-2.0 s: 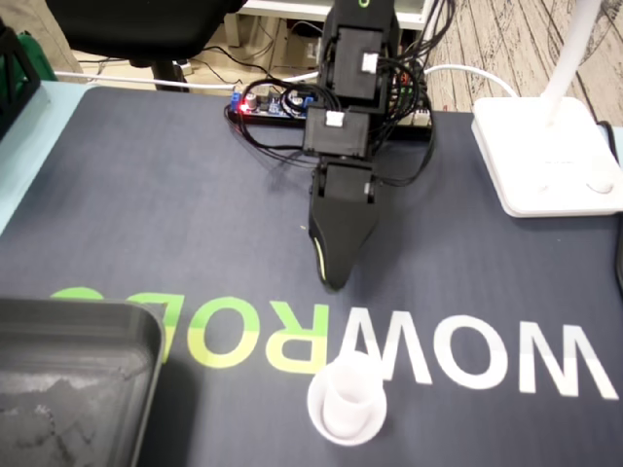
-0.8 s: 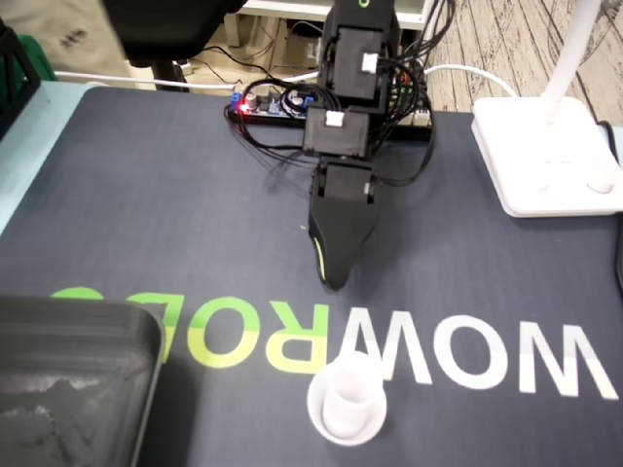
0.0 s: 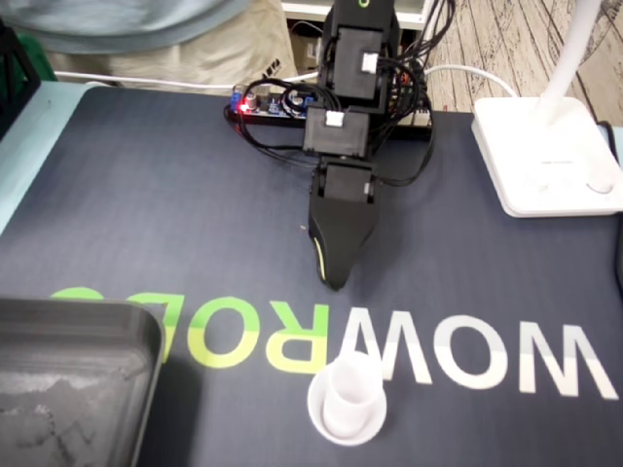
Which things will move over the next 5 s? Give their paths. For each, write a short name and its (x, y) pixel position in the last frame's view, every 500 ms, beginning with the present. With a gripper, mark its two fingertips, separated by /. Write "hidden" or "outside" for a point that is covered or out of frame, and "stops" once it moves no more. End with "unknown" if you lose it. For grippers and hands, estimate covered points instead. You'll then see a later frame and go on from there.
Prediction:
black robot gripper: (330, 287)/(337, 286) (330, 287)/(337, 286) (330, 287)/(337, 286) (321, 292)/(354, 286) (312, 296)/(372, 285) (299, 321)/(390, 310) (292, 401)/(414, 404) (307, 435)/(424, 438) (306, 445)/(412, 449) (309, 447)/(400, 450) (319, 449)/(383, 454)

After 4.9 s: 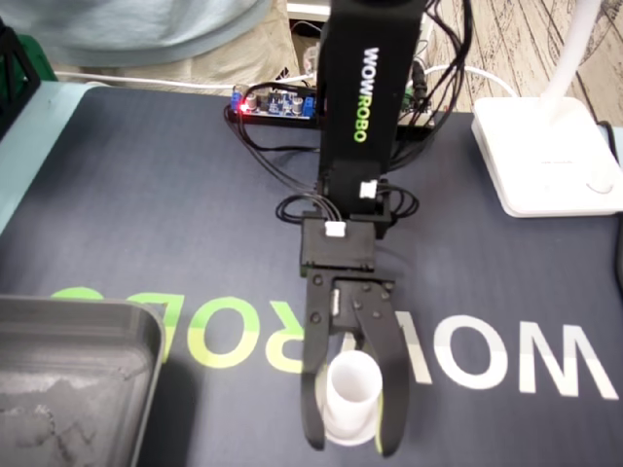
tall narrow white cup: (351, 394) (344, 393) (347, 395) (268, 384) hidden hidden hidden hidden hidden hidden (327, 377)
black robot gripper: (319, 449)/(386, 454) (320, 449)/(368, 454) (323, 453)/(373, 459) (214, 463)/(274, 465) outside outside outside outside outside outside (296, 455)/(354, 463)

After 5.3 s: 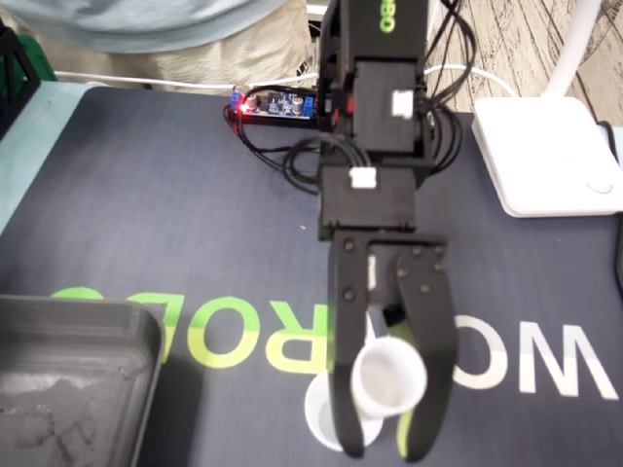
tall narrow white cup: (386, 378) (378, 402) (355, 413) (350, 409) stops
black robot gripper: (355, 456)/(412, 460) (348, 465)/(400, 465) (324, 465)/(381, 465) (318, 407)/(425, 412) (314, 344)/(378, 348) (321, 309)/(333, 310) (328, 298)/(331, 299) (328, 290)/(330, 290) (328, 285)/(330, 285) stops

